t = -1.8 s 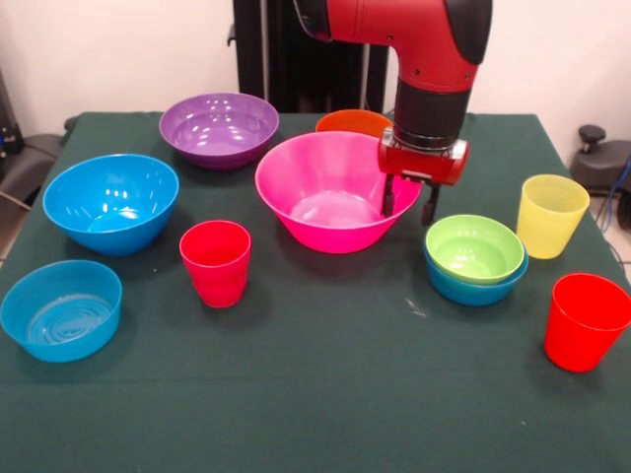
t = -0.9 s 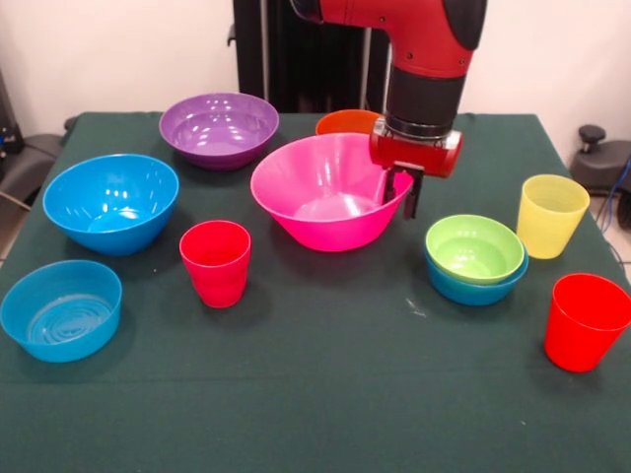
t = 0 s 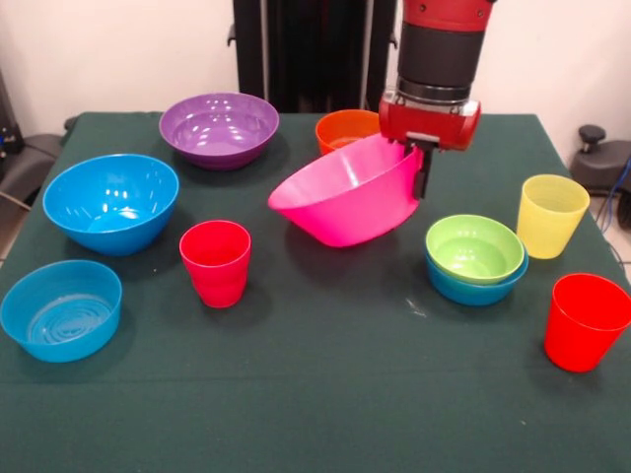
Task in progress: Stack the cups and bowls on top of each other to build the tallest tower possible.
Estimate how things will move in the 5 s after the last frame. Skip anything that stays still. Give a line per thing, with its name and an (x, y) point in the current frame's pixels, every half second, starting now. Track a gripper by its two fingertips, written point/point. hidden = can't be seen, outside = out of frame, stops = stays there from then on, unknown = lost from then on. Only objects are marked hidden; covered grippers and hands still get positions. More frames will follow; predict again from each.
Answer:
large pink bowl: (350, 192) (385, 168) (419, 155) (426, 158) (422, 159) (412, 155) (394, 183) (386, 194) stops
gripper: (411, 199)/(411, 199) (452, 174)/(452, 174) (490, 159)/(490, 159) (494, 164)/(494, 164) (493, 164)/(493, 164) (482, 160)/(482, 160) (482, 162)/(453, 154) (470, 160)/(434, 149) (456, 151)/(420, 141) (414, 156)/(379, 145) (332, 169)/(300, 158)

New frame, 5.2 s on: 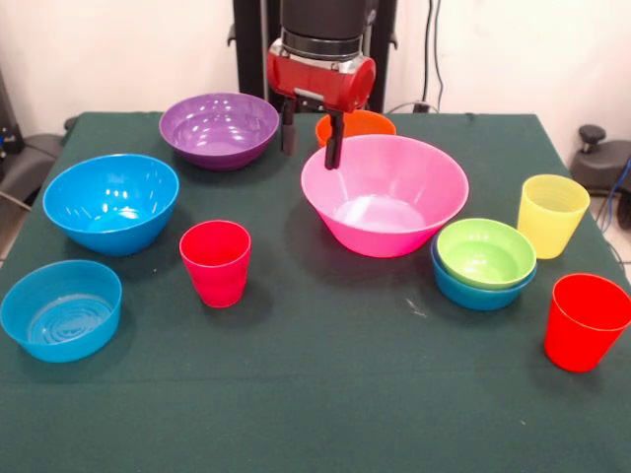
gripper: (327, 167)/(295, 156) (334, 157)/(303, 148) (328, 147)/(297, 140) (323, 133)/(293, 126) (358, 131)/(326, 126) (408, 141)/(375, 137) (401, 164)/(401, 164) (398, 179)/(398, 179) (411, 198)/(411, 198) (443, 222)/(443, 222) (474, 236)/(474, 236)

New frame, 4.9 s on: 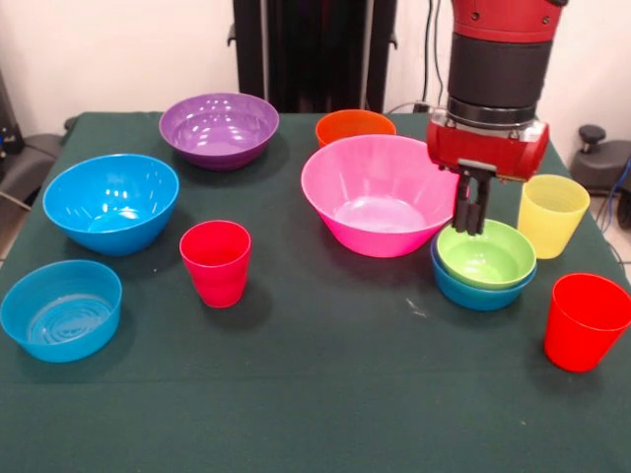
small green bowl: (486, 254) (486, 254) (486, 254) (486, 254) (486, 254) (471, 258) (471, 275) (463, 295) (427, 310) (380, 320) (375, 321)
small blue bowl: (483, 272) (483, 272) (483, 272) (483, 272) (483, 272) (476, 276) (473, 290) (464, 309) (430, 327) (385, 337) (381, 337)
gripper: (461, 230)/(461, 230) (478, 241)/(478, 241) (468, 261)/(468, 261) (469, 269)/(469, 269) (471, 270)/(471, 270) (455, 275)/(455, 275) (452, 295)/(452, 295) (448, 314)/(448, 314) (423, 327)/(423, 327) (371, 339)/(371, 339) (357, 340)/(357, 340)

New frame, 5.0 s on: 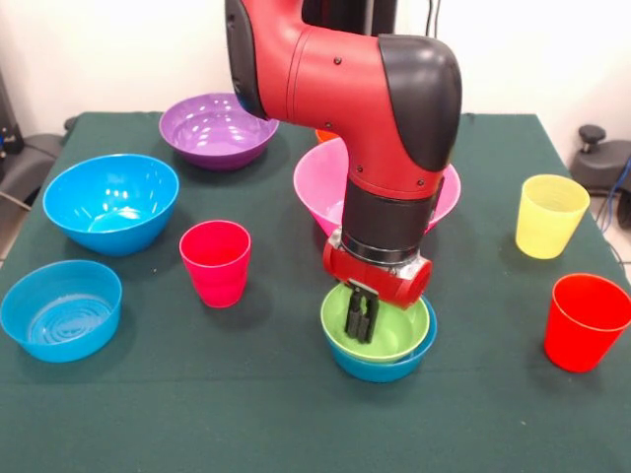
gripper: (358, 340)/(358, 340) (361, 341)/(361, 341) (368, 320)/(368, 320) (384, 249)/(384, 249) (353, 181)/(353, 181) (303, 169)/(269, 155) (298, 170)/(263, 157) (303, 161)/(271, 149) (286, 130)/(255, 119) (263, 115)/(233, 104) (277, 132)/(246, 122)

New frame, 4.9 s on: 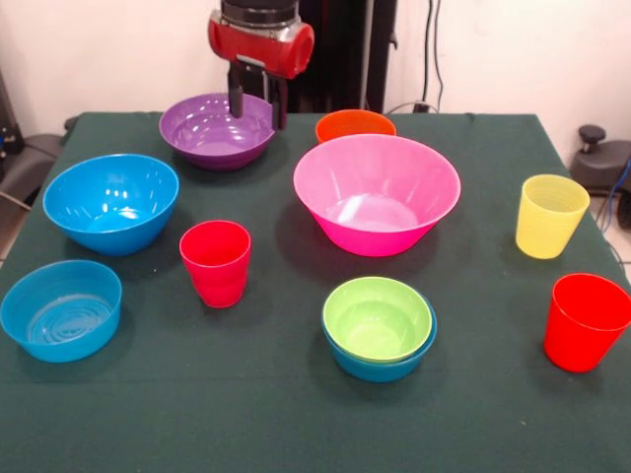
purple bowl: (219, 131) (219, 131) (219, 131) (219, 131) (219, 131) (219, 131) (223, 130) (234, 127) (218, 130) (199, 142) (195, 145)
gripper: (275, 129)/(245, 119) (286, 154)/(256, 146) (295, 167)/(265, 160) (298, 150)/(269, 143) (280, 128)/(252, 121) (283, 130)/(254, 123) (300, 143)/(274, 138) (300, 142)/(274, 138) (283, 139)/(258, 134) (259, 126)/(233, 120) (250, 114)/(223, 107)

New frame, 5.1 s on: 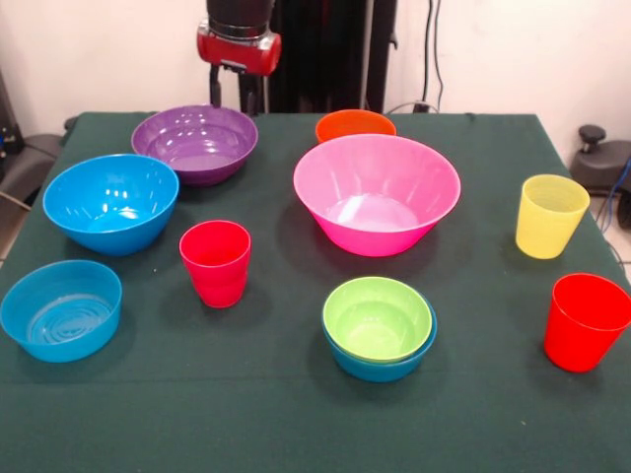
gripper: (251, 114)/(224, 107) (268, 118)/(240, 112) (285, 125)/(258, 120) (294, 131)/(267, 127) (288, 132)/(260, 128) (276, 124)/(246, 120) (281, 124)/(252, 120) (290, 131)/(261, 128) (281, 137)/(253, 134) (269, 141)/(242, 138) (261, 151)/(233, 148)

